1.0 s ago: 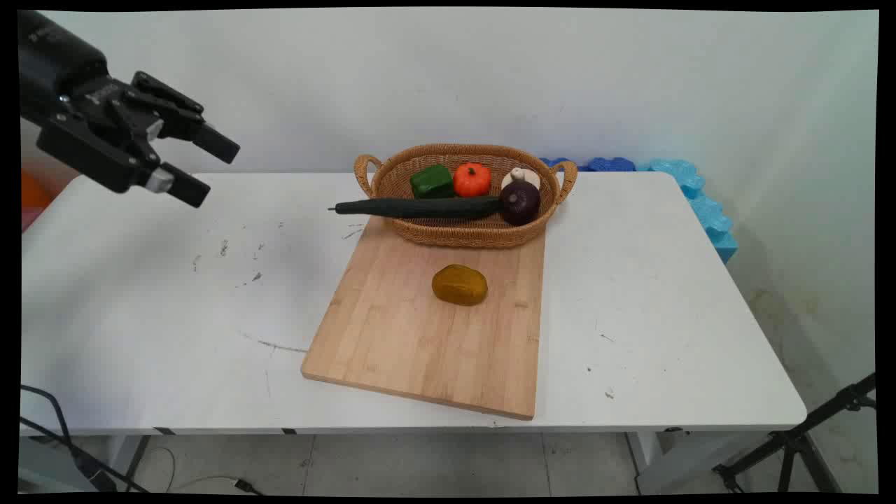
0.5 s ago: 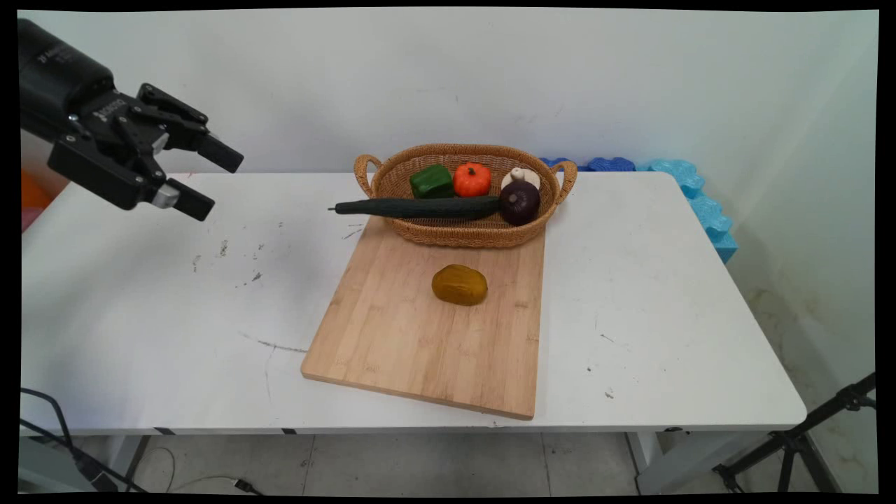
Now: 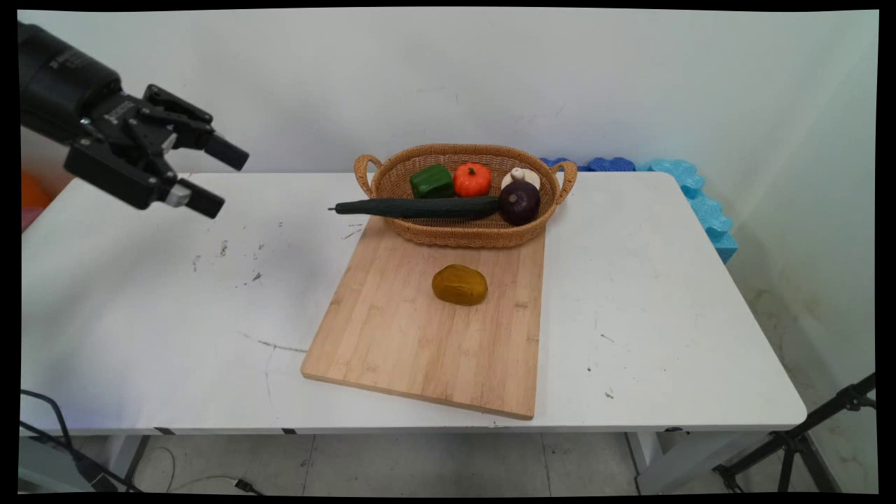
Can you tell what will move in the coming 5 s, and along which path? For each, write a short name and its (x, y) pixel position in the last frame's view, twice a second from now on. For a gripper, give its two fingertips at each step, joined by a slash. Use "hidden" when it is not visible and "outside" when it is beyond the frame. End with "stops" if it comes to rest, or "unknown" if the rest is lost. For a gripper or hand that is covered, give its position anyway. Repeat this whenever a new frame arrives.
yellow-brown potato: (459, 284) (459, 284) (459, 284) (459, 284) (459, 284) (459, 284) (459, 284) (459, 283) (458, 280) (465, 226) (461, 178)
black robot gripper: (218, 209)/(244, 162) (305, 170)/(308, 130) (375, 199)/(375, 159) (443, 233)/(442, 192) (452, 261)/(450, 219) (456, 278)/(455, 234) (459, 291)/(459, 250) (461, 291)/(462, 260) (461, 286)/(462, 260) (466, 227)/(465, 207) (463, 174)/(463, 161)

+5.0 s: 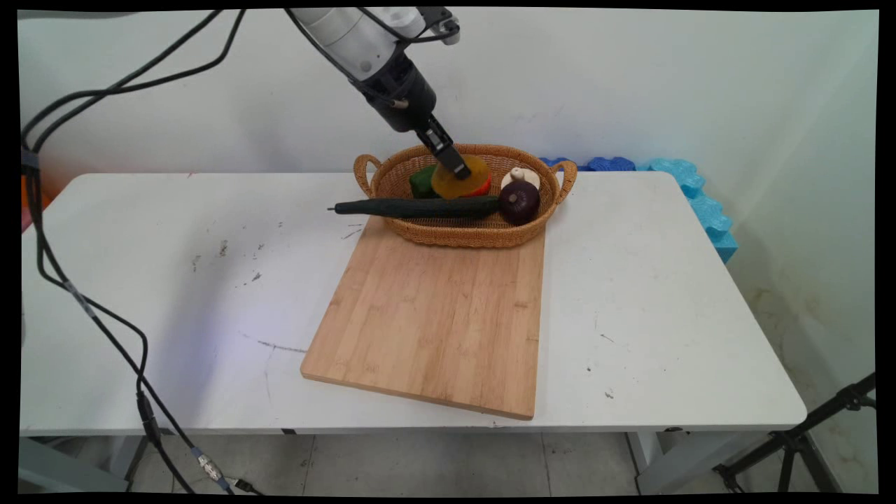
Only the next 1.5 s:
yellow-brown potato: (461, 178) (469, 192) (478, 206) (486, 220)
black robot gripper: (463, 174)/(463, 161) (469, 181)/(469, 167) (475, 188)/(474, 173) (480, 195)/(479, 179)

